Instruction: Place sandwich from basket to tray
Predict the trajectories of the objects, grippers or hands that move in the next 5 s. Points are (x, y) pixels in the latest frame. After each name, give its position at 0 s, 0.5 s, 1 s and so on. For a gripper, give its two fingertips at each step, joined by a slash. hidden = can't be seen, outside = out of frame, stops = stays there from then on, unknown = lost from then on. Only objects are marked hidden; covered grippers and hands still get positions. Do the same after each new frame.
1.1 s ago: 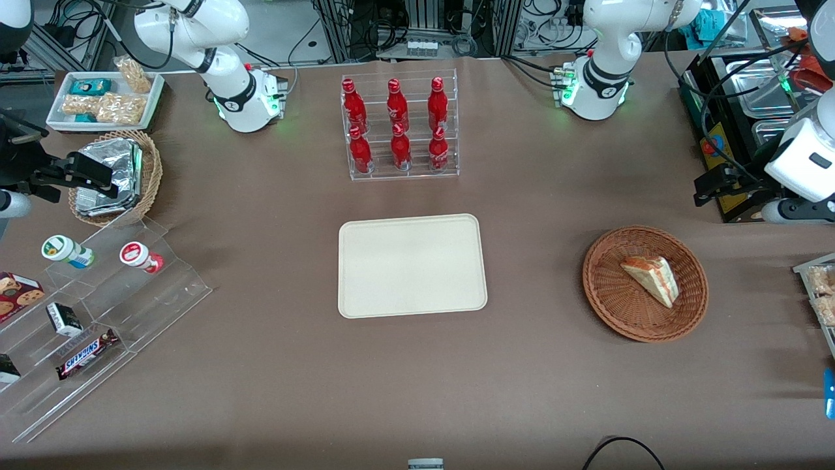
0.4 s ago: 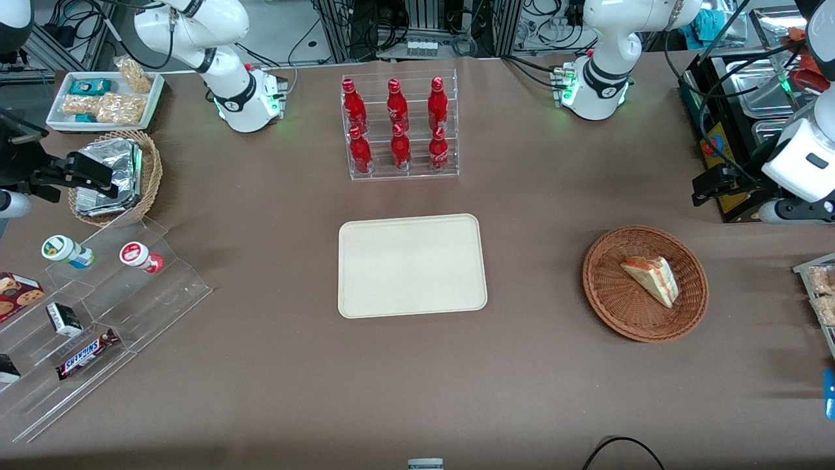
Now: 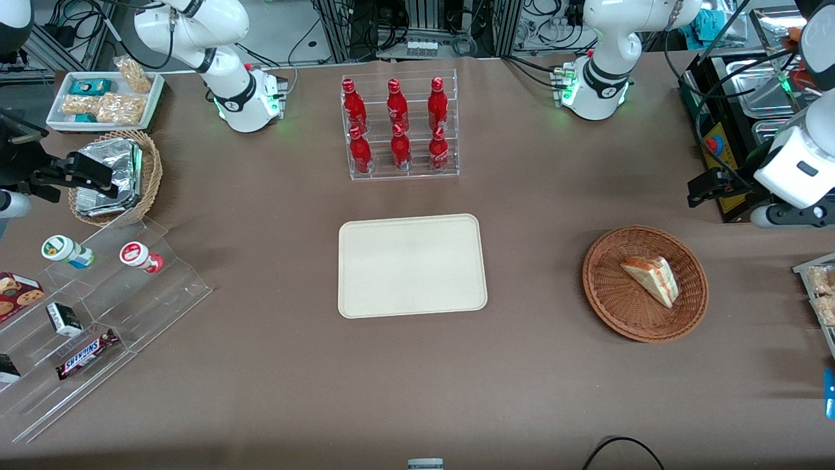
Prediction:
triangular sandwich: (654, 278) (654, 278) (654, 278) (654, 278) (652, 277) (644, 272) (555, 270) (466, 268) (422, 264) (408, 257) (408, 257)
gripper: (692, 202)/(744, 201) (672, 229)/(718, 227) (662, 264)/(700, 258) (654, 280)/(682, 260) (645, 284)/(662, 264) (645, 268)/(651, 263) (569, 258)/(575, 257) (467, 255)/(473, 254) (419, 249)/(424, 248) (408, 245)/(413, 245) (397, 246)/(420, 244)

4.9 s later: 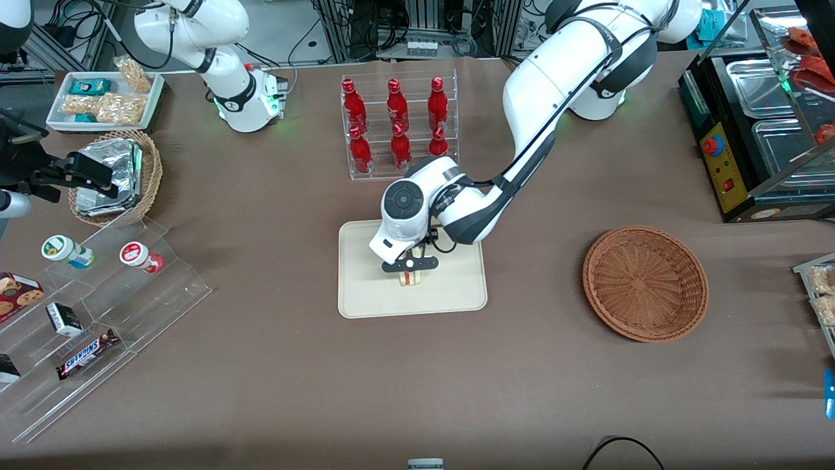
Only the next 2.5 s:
gripper: (400, 247)/(419, 245) (389, 243)/(424, 239) (430, 229)/(469, 221) (512, 245)/(553, 235) (573, 226)/(618, 221) (619, 200)/(668, 201)

